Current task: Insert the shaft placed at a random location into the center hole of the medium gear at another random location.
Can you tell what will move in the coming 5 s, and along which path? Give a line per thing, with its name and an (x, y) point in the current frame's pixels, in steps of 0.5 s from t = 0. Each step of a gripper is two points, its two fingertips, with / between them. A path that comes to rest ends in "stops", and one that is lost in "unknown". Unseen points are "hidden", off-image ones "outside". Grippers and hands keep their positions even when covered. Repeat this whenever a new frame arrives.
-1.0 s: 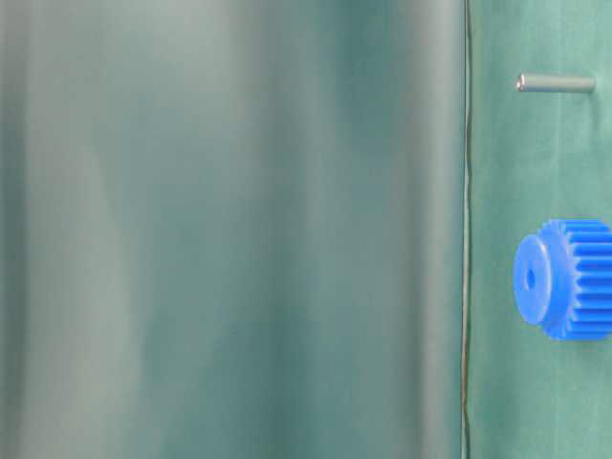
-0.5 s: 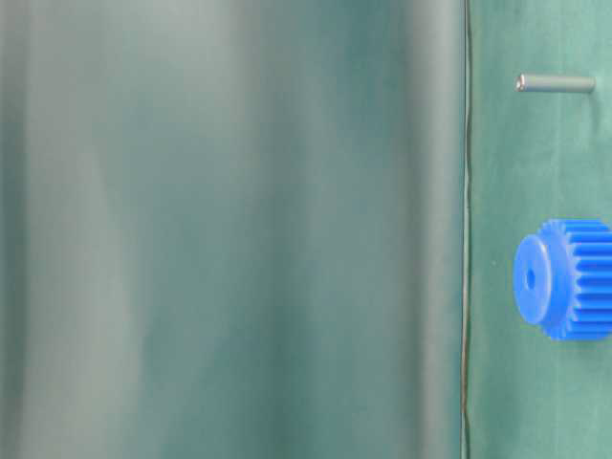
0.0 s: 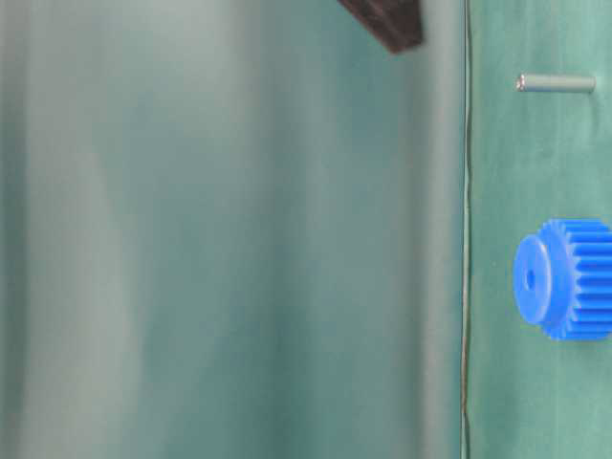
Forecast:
metal shaft: (556, 83) (556, 83) (556, 83) (556, 83) (503, 92) (471, 91) (468, 163) (469, 235) (474, 279) stops
black gripper: (417, 43)/(396, 51) (521, 77)/(493, 73) (539, 97)/(512, 91) (527, 97)/(517, 95) (472, 104)/(464, 101) (440, 105)/(434, 102) (437, 177)/(431, 173) (438, 250)/(433, 244) (444, 295)/(439, 288) stops

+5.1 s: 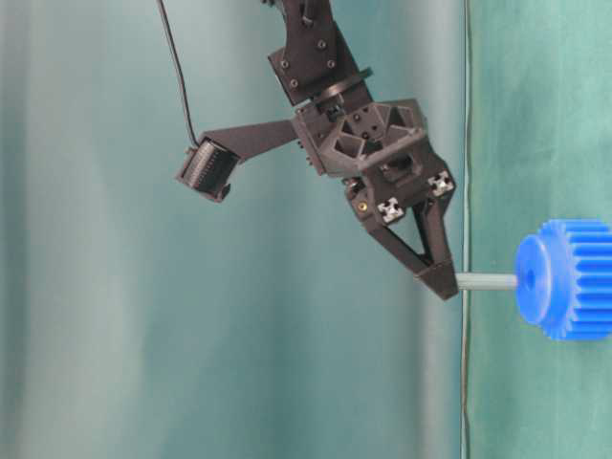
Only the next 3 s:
metal shaft: (479, 281) (519, 278) hidden hidden hidden hidden (557, 279)
black gripper: (447, 297)/(443, 291) (488, 294)/(482, 287) (524, 294)/(517, 287) (528, 297)/(514, 286) (532, 301)/(510, 284) (486, 286)/(466, 271) (430, 269)/(414, 256)

